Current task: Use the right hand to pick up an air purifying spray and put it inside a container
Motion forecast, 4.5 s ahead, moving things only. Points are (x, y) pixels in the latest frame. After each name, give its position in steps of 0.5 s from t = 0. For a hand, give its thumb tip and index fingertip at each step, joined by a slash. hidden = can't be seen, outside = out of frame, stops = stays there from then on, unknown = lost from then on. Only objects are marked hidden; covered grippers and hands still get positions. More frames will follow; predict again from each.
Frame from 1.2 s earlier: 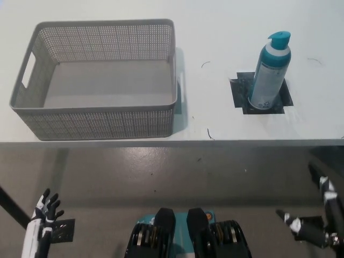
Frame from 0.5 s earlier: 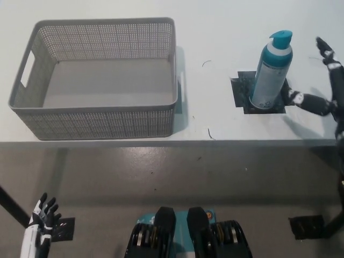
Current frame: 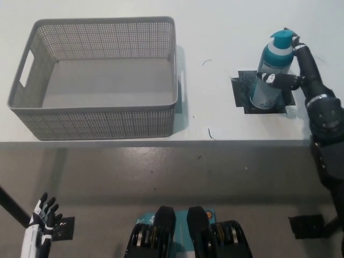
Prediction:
teal air purifying spray can: (271, 73) (267, 63) (281, 28) hidden (119, 1) (139, 41) (130, 77) (103, 84) (83, 91) (77, 94)
right robot hand: (257, 75)/(285, 29) (251, 80)/(273, 57) (255, 35)/(288, 31) (225, 0)/(245, 0) (106, 1)/(139, 0) (119, 55)/(147, 31) (133, 66)/(146, 21) (147, 23)/(171, 0) (221, 90)/(253, 47) (286, 184)/(323, 149)

